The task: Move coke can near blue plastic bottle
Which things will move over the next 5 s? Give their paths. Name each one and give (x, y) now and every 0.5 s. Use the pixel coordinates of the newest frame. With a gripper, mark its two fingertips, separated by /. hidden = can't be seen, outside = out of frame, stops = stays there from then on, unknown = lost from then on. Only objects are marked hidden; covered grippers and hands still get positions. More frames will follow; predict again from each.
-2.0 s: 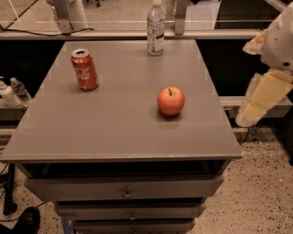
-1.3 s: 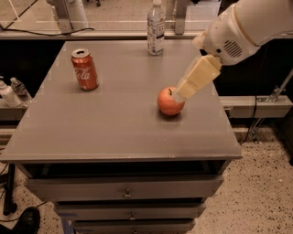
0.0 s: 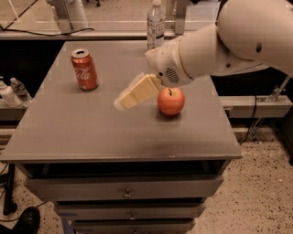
red coke can: (85, 70) (85, 70) (85, 70) (85, 70) (85, 70) (83, 70) (90, 67) (103, 62) (116, 57) (119, 58) (138, 54)
robot gripper with yellow fingers: (117, 106)/(146, 54) (100, 104)/(127, 53) (90, 100)/(116, 54) (79, 96)/(105, 55) (71, 92)/(98, 55) (65, 87)/(89, 57) (75, 80)/(92, 57) (91, 73)/(104, 54) (108, 67)/(116, 51) (111, 67)/(119, 51) (130, 64)/(137, 48)

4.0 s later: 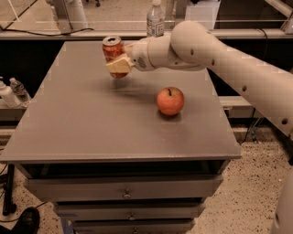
red coke can: (116, 57) (119, 58) (138, 54) (163, 50) (184, 48) (188, 46) (188, 44) (186, 43) (183, 42) (180, 40) (176, 40)
robot gripper with yellow fingers: (108, 67)/(116, 51) (111, 67)/(119, 51) (130, 64)/(137, 48) (155, 59)/(161, 45) (175, 57)/(180, 44) (179, 53)/(185, 42) (179, 51)/(185, 39) (177, 50)/(183, 38) (174, 49)/(180, 37) (171, 47)/(177, 35) (168, 47)/(174, 35)

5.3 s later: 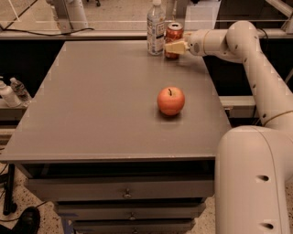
robot gripper with yellow fingers: (165, 48)/(172, 36) (165, 48)/(172, 37) (164, 49)/(171, 37) (163, 52)/(172, 36) (163, 55)/(173, 33) (174, 48)/(183, 31) (190, 38)/(196, 28) (199, 29)/(204, 24) (196, 28)/(202, 25) (194, 28)/(201, 25) outside

